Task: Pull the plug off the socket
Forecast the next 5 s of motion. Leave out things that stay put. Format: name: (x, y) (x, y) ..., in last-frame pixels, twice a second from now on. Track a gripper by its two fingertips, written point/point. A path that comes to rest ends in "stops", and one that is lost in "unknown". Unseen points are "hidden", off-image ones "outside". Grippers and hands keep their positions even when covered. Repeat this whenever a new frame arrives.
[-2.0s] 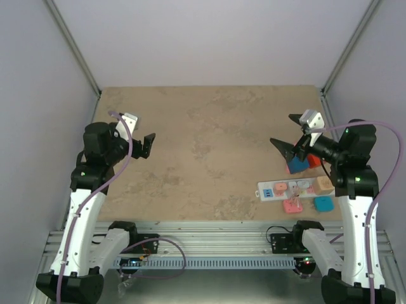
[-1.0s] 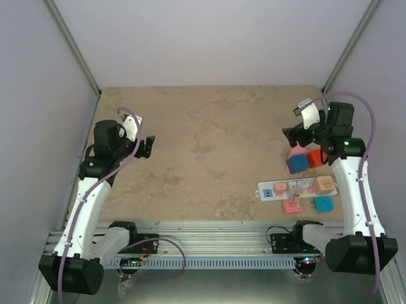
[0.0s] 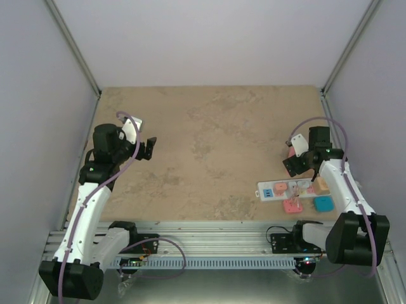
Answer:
pink triangular socket: (303, 158) (303, 158) (300, 158) (260, 158) (234, 147) (232, 143) (231, 141) (234, 134) (234, 132) stops
blue cube plug: hidden hidden hidden (259, 166) (237, 157) (233, 153) (232, 151) (232, 145) (232, 143) stops
red cube plug: hidden hidden hidden (277, 146) (252, 136) (246, 134) (245, 133) (247, 128) (247, 127) stops
robot's left gripper: (132, 129)/(155, 139) (131, 129)/(155, 138) (131, 128)/(155, 138) (138, 126)/(160, 135) (157, 120)/(176, 123) (190, 123)/(206, 122) (208, 124)/(222, 122) (210, 127)/(223, 124) (218, 129)/(229, 127) (220, 129)/(231, 126) (222, 129)/(233, 127)
robot's right gripper: (286, 167)/(307, 156) (288, 168)/(308, 158) (289, 165)/(303, 157) (259, 169)/(267, 157) (236, 161)/(242, 148) (232, 158)/(239, 145) (230, 156)/(238, 143) (231, 149)/(240, 136) (230, 149)/(240, 137) stops

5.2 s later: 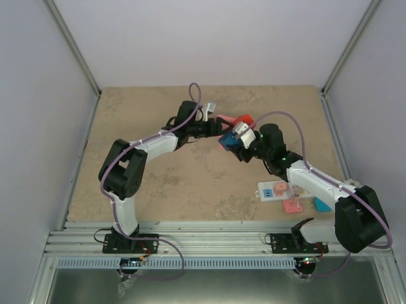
pink triangular socket: (232, 129) (224, 127) (215, 125) (206, 123) (199, 143) (194, 151) stops
blue cube plug: (229, 141) (221, 140) (213, 139) (204, 139) (194, 158) (186, 166) stops
red cube plug: (244, 124) (238, 124) (230, 125) (222, 126) (215, 151) (209, 162) stops
robot's left gripper: (222, 128)/(232, 127) (225, 126)/(229, 125) (222, 130)/(226, 130) (204, 119)/(208, 122) (199, 143)/(201, 146) (192, 149)/(193, 152) stops
robot's right gripper: (227, 146)/(237, 134) (227, 144)/(237, 131) (224, 140)/(238, 120) (227, 149)/(234, 122) (226, 171)/(225, 147) (212, 178)/(208, 155) (207, 172)/(204, 153) (208, 171)/(205, 156) stops

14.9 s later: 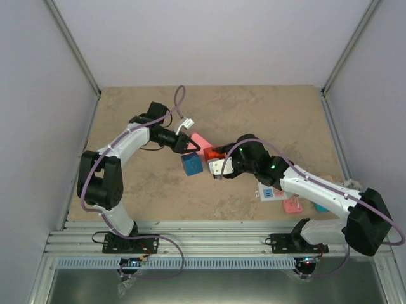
pink triangular socket: (197, 148) (197, 148) (186, 143) stops
blue cube plug: (192, 164) (192, 164) (184, 158) stops
red cube plug: (214, 156) (214, 156) (218, 159) (237, 136) (256, 124) hidden hidden hidden hidden (257, 125) (257, 125)
robot's left gripper: (196, 147)/(198, 149) (196, 147)/(199, 149) (185, 141)/(189, 143) stops
robot's right gripper: (217, 165)/(214, 149) (216, 166)/(214, 150) (220, 168)/(217, 153) (235, 146)/(238, 132) (253, 131)/(259, 118) (262, 128)/(269, 117) (261, 128)/(269, 117) (256, 130)/(265, 118) (242, 132)/(252, 116) (227, 133)/(235, 109) (200, 174)/(196, 150)

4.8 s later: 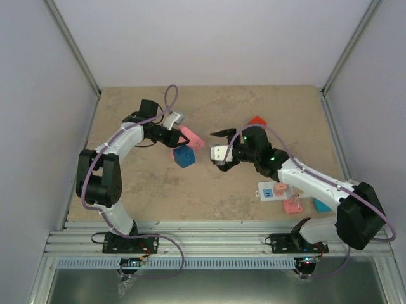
robot's right gripper: (212, 159)/(211, 134) (193, 175)/(189, 151) (190, 172)/(187, 149) (189, 168)/(186, 153) stops

